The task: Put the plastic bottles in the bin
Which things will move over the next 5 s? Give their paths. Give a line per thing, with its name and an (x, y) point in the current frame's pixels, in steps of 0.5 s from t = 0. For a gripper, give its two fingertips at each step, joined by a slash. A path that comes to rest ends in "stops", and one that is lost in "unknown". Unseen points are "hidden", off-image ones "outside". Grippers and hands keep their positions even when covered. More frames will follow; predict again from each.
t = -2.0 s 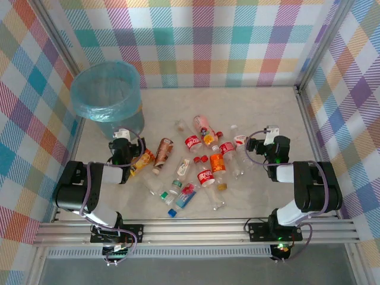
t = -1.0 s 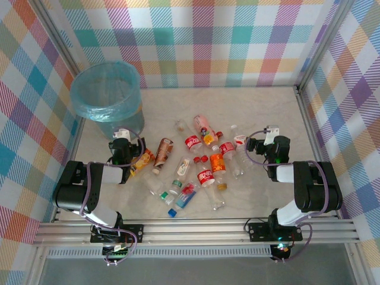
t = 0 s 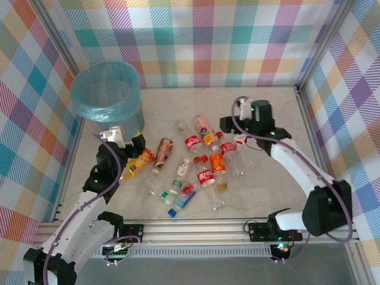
clear cola bottle with red label: (190, 139) (190, 139) (190, 139) (190, 139) (188, 135) (179, 127) (173, 129) (169, 132) (156, 118) (119, 70) (101, 63)
robot's left gripper: (122, 136)/(139, 134) (135, 139)/(151, 136) (133, 142)/(151, 139) (132, 143)/(150, 140) (131, 139)/(149, 135) (138, 126)/(155, 120) (148, 122)/(162, 117) (155, 123)/(167, 119) (158, 123)/(166, 120) (111, 70)/(123, 67) (75, 39)/(88, 34)
robot's right gripper: (221, 121)/(236, 119) (188, 136)/(200, 131) (185, 144)/(197, 137) (183, 147)/(195, 140) (183, 143)/(192, 138) (177, 132)/(184, 125) (170, 139)/(174, 132) (168, 141)/(170, 135) (167, 143)/(170, 135) (167, 129)/(177, 114) (169, 128)/(180, 114)

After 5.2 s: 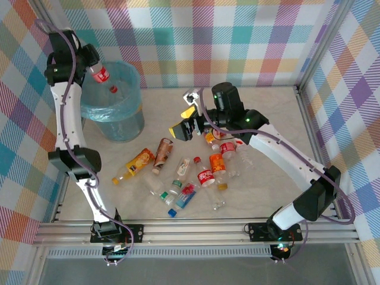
clear cola bottle with red label: (97, 68) (109, 95) (111, 101) stops
pink juice bottle with white cap: (207, 132) (207, 132) (208, 131) (209, 131) (210, 131) (209, 131) (207, 131) (206, 127) (199, 116) (191, 126) (187, 134)
robot's left gripper: (81, 57)/(92, 52) (92, 78)/(108, 71) (89, 65)/(107, 58) (130, 71)/(150, 72) (175, 131)/(191, 135) (163, 130)/(181, 129) (161, 130)/(180, 129) (153, 128)/(174, 127) (155, 110)/(177, 109) (169, 110)/(189, 108) (174, 111)/(189, 108)
robot's right gripper: (170, 130)/(181, 116) (173, 133)/(184, 121) (177, 129)/(191, 118) (203, 130)/(221, 125) (206, 134)/(222, 130) (202, 129)/(218, 125) (200, 129)/(213, 126) (199, 127)/(209, 125) (193, 104)/(201, 101) (183, 125)/(188, 122) (182, 128)/(186, 123)

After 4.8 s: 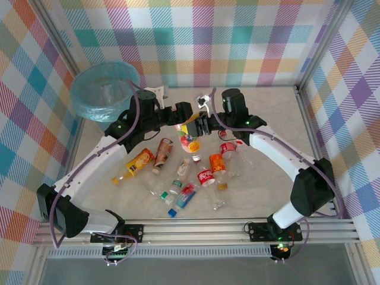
pink juice bottle with white cap: (187, 134) (188, 135) (188, 137) (187, 136) (184, 135) (183, 139) (183, 144) (182, 148) (182, 148) (183, 146) (183, 130)
robot's left gripper: (172, 111)/(190, 107) (174, 111)/(187, 108) (158, 97)/(171, 94) (151, 105)/(166, 101) (144, 109)/(160, 106) (143, 113)/(159, 110) (143, 115)/(160, 112) (142, 115)/(159, 112) (140, 116)/(157, 113) (140, 117)/(157, 113) (138, 119)/(158, 114)
robot's right gripper: (182, 128)/(186, 123) (182, 128)/(185, 123) (182, 124)/(191, 114) (180, 125)/(192, 113) (185, 130)/(193, 117) (183, 137)/(191, 126) (181, 146)/(190, 136) (180, 142)/(192, 133) (178, 152)/(189, 143) (182, 156)/(190, 149) (182, 145)/(190, 137)

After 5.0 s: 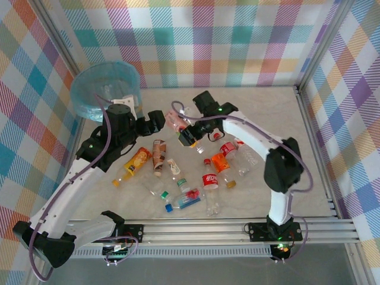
pink juice bottle with white cap: (183, 130) (178, 130) (173, 130) (131, 91) (91, 66) (104, 86) (113, 101) (115, 105) hidden hidden hidden
robot's left gripper: (139, 119)/(160, 114) (154, 117)/(171, 111) (157, 115)/(168, 110) (113, 79)/(127, 72) (68, 59)/(84, 49) (94, 83)/(107, 76) (100, 93)/(116, 85) (95, 86)/(110, 77) (109, 79)/(128, 74) (154, 102)/(173, 105) (154, 104)/(173, 107)
robot's right gripper: (181, 142)/(189, 134) (172, 142)/(177, 134) (168, 143)/(173, 132) (164, 131)/(174, 115) (162, 129)/(172, 113) (164, 134)/(174, 119) (165, 135)/(176, 121) (170, 133)/(184, 120) (223, 129)/(243, 127) (233, 143)/(250, 141) (235, 146)/(250, 144)

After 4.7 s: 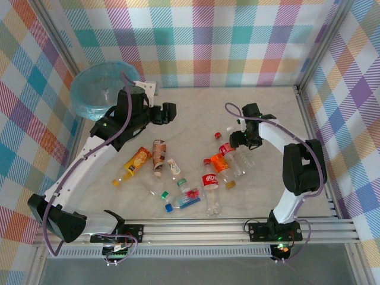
clear bottle with white and red label: (242, 148) (243, 147) (244, 132) (213, 130) (201, 129) (196, 127) (186, 121) (166, 111) (145, 104) (125, 98) (117, 96)
robot's left gripper: (154, 104)/(173, 107) (154, 105)/(173, 107) (160, 104)/(178, 105) (182, 103)/(197, 102) (186, 102)/(195, 101) (181, 100)/(186, 100) (173, 102)/(179, 101) (129, 71)/(136, 69) (67, 53)/(74, 48) (92, 77)/(98, 73) (104, 88)/(109, 85)
robot's right gripper: (235, 145)/(250, 143) (236, 147)/(250, 145) (238, 133)/(250, 132) (203, 124)/(211, 118) (193, 129)/(200, 121) (190, 128)/(198, 120) (187, 128)/(198, 117) (183, 121)/(195, 111) (180, 117)/(192, 106) (184, 124)/(196, 113) (183, 127)/(195, 116)

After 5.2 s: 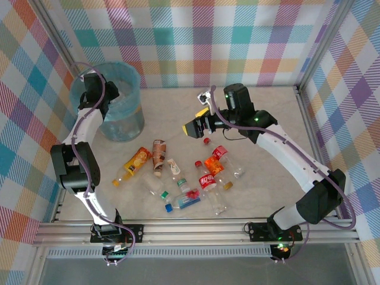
clear cola bottle with red label: (224, 157) (224, 157) (224, 157) (224, 157) (224, 157) (227, 156) (229, 151) (224, 135) (203, 131) (201, 132) (194, 123)
robot's left gripper: (106, 90)/(111, 87) (102, 91)/(115, 84) (80, 75)/(96, 64) (115, 90)/(134, 86) (146, 116)/(163, 115) (150, 121)/(166, 119) (152, 121)/(168, 119) (162, 107)/(177, 104) (179, 108)/(189, 105) (182, 108)/(187, 106) (173, 101)/(178, 99)
robot's right gripper: (183, 128)/(195, 117) (183, 130)/(195, 119) (187, 128)/(202, 118) (216, 141)/(235, 137) (220, 159)/(236, 157) (221, 160)/(236, 158) (224, 158)/(236, 157) (219, 137)/(230, 134) (199, 136)/(206, 131) (197, 138)/(204, 132) (194, 136)/(205, 128)

